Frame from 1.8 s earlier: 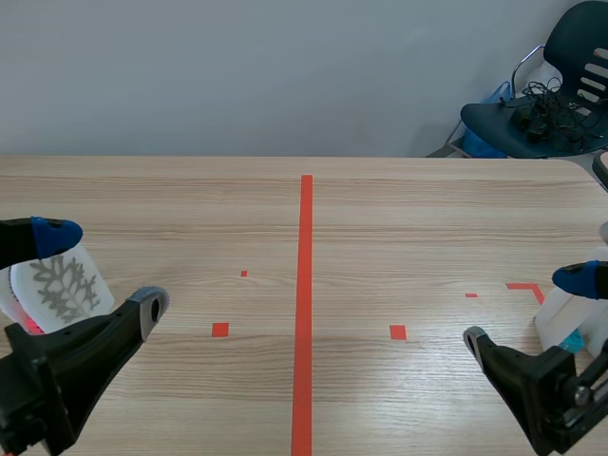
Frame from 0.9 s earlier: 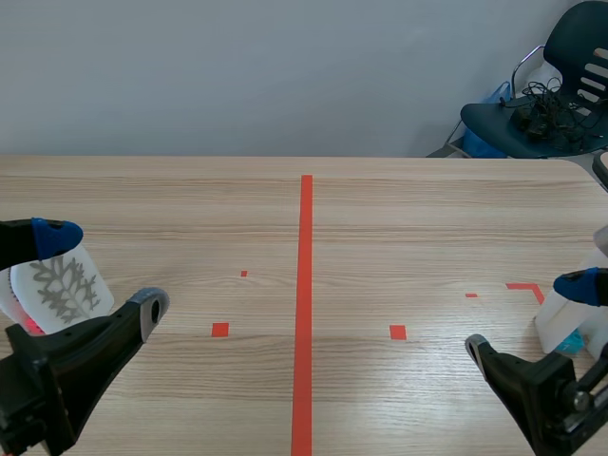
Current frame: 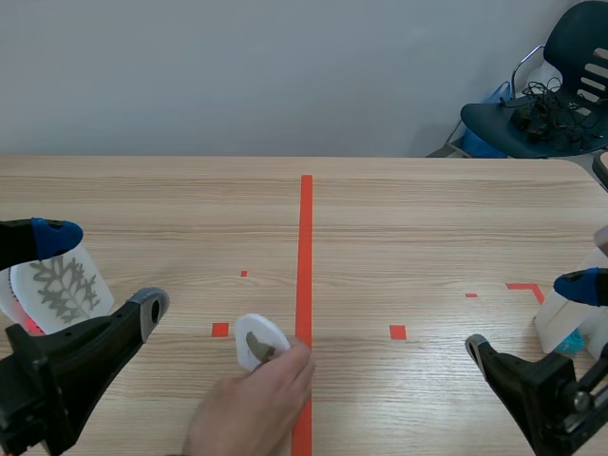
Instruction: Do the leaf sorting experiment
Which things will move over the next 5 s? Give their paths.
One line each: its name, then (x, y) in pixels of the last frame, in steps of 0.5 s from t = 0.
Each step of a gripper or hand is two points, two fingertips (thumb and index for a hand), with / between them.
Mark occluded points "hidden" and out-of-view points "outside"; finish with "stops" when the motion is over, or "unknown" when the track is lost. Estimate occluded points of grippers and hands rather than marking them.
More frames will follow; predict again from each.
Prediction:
white card with single broad leaf: (262, 346) (303, 302) (303, 302) (303, 302) (303, 302) (303, 304) (302, 304) (350, 262) (461, 286) (512, 314) (525, 320)
human hand: (258, 367)/(295, 341) (283, 319)/(333, 293) outside outside outside outside outside outside outside outside outside
robot's right gripper: (482, 332)/(567, 283) (482, 332)/(567, 283) (481, 317)/(566, 268) (445, 226)/(527, 172) (326, 299)/(388, 254) (279, 309)/(313, 286) (294, 303)/(299, 299) (343, 224)/(349, 221) (471, 298)/(478, 297) (516, 308)/(522, 308) (524, 301)/(565, 304)

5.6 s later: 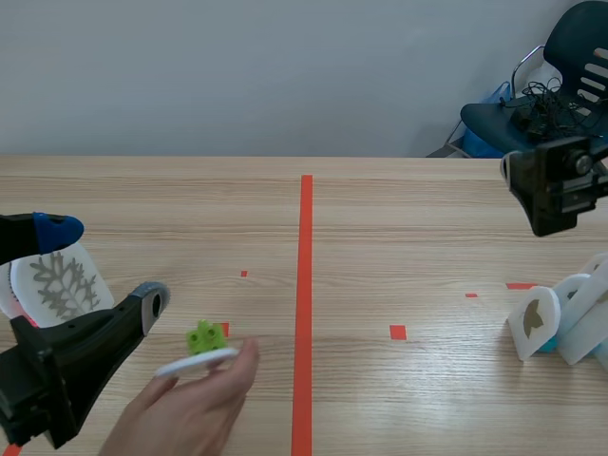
white card with small leaf sprig: (199, 356) (305, 284) (307, 279) (307, 279) (307, 279) (309, 280) (314, 281) (281, 285) (190, 296) (98, 308) (95, 315)
large white card with gray lobed leaf: (62, 290) (62, 290) (62, 290) (62, 290) (62, 290) (62, 290) (62, 290) (60, 289) (54, 289) (48, 288) (37, 291)
human hand: (173, 375)/(251, 340) (276, 291)/(335, 276) (286, 310)/(324, 312) outside outside outside outside outside outside outside outside
robot's left gripper: (80, 234)/(156, 287) (80, 234)/(156, 287) (87, 239)/(160, 295) (181, 270)/(246, 331) (243, 284)/(300, 322) (291, 258)/(349, 292) (304, 273)/(306, 274) (263, 247)/(265, 248) (125, 292)/(127, 292) (86, 301)/(88, 301) (65, 289)/(105, 286)
robot's right gripper: (513, 158)/outside (447, 215)/(546, 152) (450, 214)/(549, 154) (452, 216)/(551, 156) (454, 220)/(553, 159) (454, 221)/(554, 160) (456, 228)/(555, 166) stops

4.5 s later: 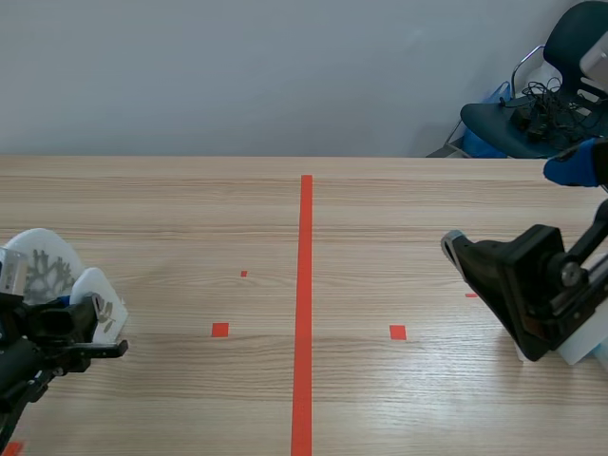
white card with fern leaf: hidden hidden hidden hidden (248, 357) (298, 325) (298, 325) (298, 325) (299, 324) (306, 286) (217, 277)
large white card with gray lobed leaf: (48, 288) (37, 291) stops
human hand: outside outside outside outside (220, 365)/(288, 346) (262, 351)/(339, 343) outside outside outside outside outside
robot's left gripper: (86, 301)/(88, 301) (65, 289)/(105, 286) (64, 156)/(140, 187) (95, 195)/(173, 256) (92, 190)/(171, 249) (92, 192)/(171, 252) (141, 293)/(201, 337) (243, 313)/(298, 362) (283, 320)/(304, 336) (307, 311)/(309, 312) (211, 274)/(212, 274)

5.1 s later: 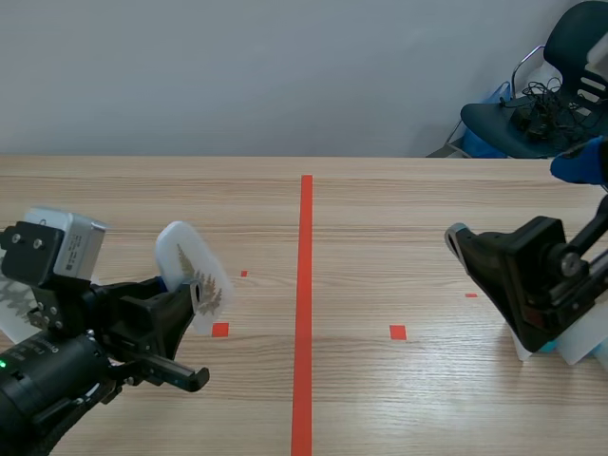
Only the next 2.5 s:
white card with small leaf sprig: (94, 317) (76, 320) (59, 326) (45, 336) hidden hidden
white card with fern leaf: (194, 277) (137, 295) (101, 306) (95, 306) hidden hidden
robot's left gripper: (193, 284)/(194, 284) (127, 288)/(129, 288) (90, 307)/(92, 307) (74, 257)/(115, 259) (56, 163)/(151, 178) (73, 208)/(166, 230)

